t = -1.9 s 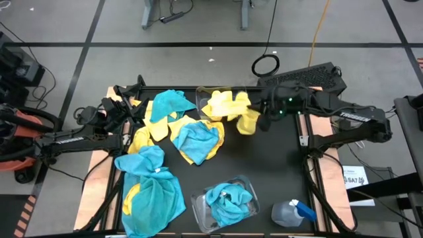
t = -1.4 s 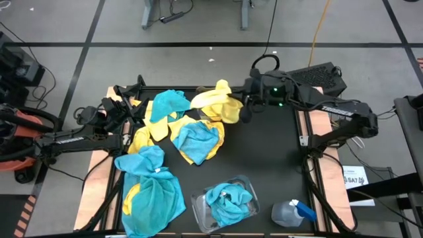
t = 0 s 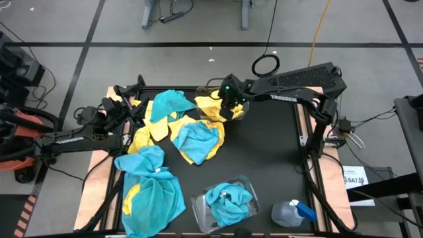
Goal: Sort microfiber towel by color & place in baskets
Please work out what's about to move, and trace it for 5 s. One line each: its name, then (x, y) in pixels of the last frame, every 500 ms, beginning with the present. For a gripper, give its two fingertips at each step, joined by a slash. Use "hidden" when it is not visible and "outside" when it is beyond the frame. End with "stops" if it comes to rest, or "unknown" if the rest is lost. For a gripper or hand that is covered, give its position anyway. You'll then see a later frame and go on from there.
right gripper: (219, 102)/(219, 106) (219, 102)/(219, 107) (219, 101)/(219, 109) (223, 96)/(223, 105) (233, 95)/(232, 106) (250, 106)/(249, 118) (254, 118)/(253, 131) stops

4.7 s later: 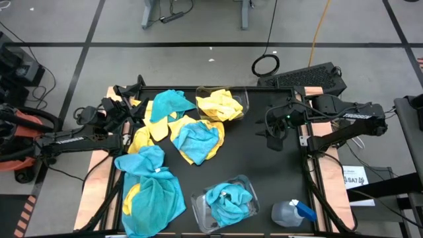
left gripper: (142, 84)/(149, 99) (141, 77)/(148, 95) (140, 71)/(147, 91) (148, 85)/(153, 104) (159, 104)/(161, 122) (174, 122)/(174, 139) (190, 139)/(187, 156) (193, 136)/(191, 153) (195, 136)/(193, 148) (194, 137)/(194, 143) (195, 136)/(194, 140)
right gripper: (255, 122)/(255, 134) (255, 122)/(255, 134) (255, 122)/(255, 134) (256, 122)/(256, 134) (256, 123)/(257, 136) (256, 131)/(257, 143) (256, 138)/(257, 151) (254, 143)/(255, 155) (253, 145)/(253, 157) (252, 145)/(252, 157) (247, 141)/(247, 154)

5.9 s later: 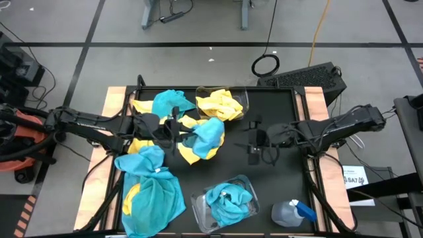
light blue towel: (205, 137) (209, 139) (209, 145) (209, 144) (210, 142) (220, 146) (234, 180) (236, 204) (226, 213) (219, 213) (218, 211)
left gripper: (196, 132)/(196, 135) (199, 134)/(199, 138) (204, 138)/(204, 141) (208, 136)/(207, 142) (207, 128)/(205, 141) (196, 124)/(195, 137) (187, 130)/(186, 143) stops
right gripper: (236, 130)/(233, 144) (221, 128)/(219, 143) (211, 128)/(213, 147) (211, 131)/(213, 143) (215, 134)/(216, 138) (227, 139)/(228, 142) (239, 167)/(240, 170) (235, 188)/(237, 190) (223, 198)/(225, 200) (217, 200)/(219, 203) (216, 200)/(220, 204)

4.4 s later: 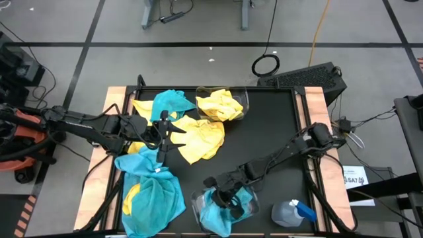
light blue towel: (219, 214) (218, 211) (219, 211) (219, 211) (218, 211) (216, 212) (214, 213) (212, 214) (212, 214) (211, 215) (209, 216)
clear plastic basket: (225, 204) (225, 204) (228, 202) (228, 202) (228, 202) (226, 205) (224, 207) (223, 209) (223, 209) (221, 211) (219, 213)
right gripper: (217, 200)/(219, 203) (216, 200)/(219, 203) (216, 197)/(223, 208) (214, 198)/(223, 210) (213, 200)/(222, 212) (212, 201)/(220, 213) (212, 202)/(219, 214) (213, 201)/(219, 214) (221, 193)/(225, 207) (223, 194)/(225, 208) (224, 196)/(226, 210)

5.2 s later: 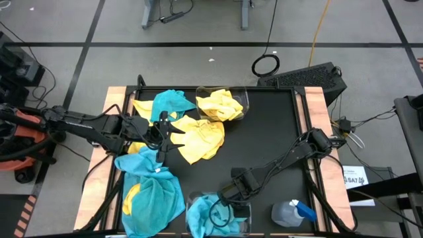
left gripper: (186, 133)/(185, 145) (187, 133)/(186, 145) (189, 131)/(187, 143) (190, 132)/(189, 140) (190, 135)/(189, 138) (188, 135)/(187, 141) (180, 145)/(176, 155) (163, 169)/(156, 179) (157, 183)/(148, 193) (159, 186)/(151, 195) (157, 188)/(154, 193)
right gripper: (224, 196)/(226, 210) (227, 190)/(230, 204) (234, 185)/(236, 199) (236, 185)/(239, 199) (237, 185)/(239, 199) (237, 185)/(239, 199) (237, 186)/(240, 199) (236, 183)/(239, 197) (233, 180)/(237, 194) stops

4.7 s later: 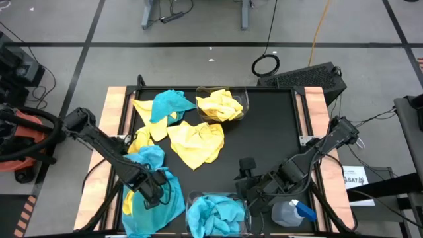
teal towel: (155, 202) (159, 196) (172, 171) (186, 141) (199, 161) (207, 187) (217, 204) (219, 214) stops
left gripper: (160, 186)/(153, 195) (157, 185)/(154, 188) (160, 162)/(159, 165) (176, 129)/(175, 133) (187, 149)/(186, 153) (198, 182)/(195, 186) (207, 201)/(205, 204) (214, 211)/(211, 214) (220, 210)/(216, 213) (219, 207)/(214, 212) (215, 205)/(206, 213)
right gripper: (233, 180)/(237, 195) (233, 180)/(237, 195) (234, 180)/(237, 195) (236, 180)/(239, 195) (239, 181)/(241, 196) (241, 180)/(243, 196) (246, 183)/(248, 199) (248, 186)/(251, 202) (249, 189)/(251, 205) stops

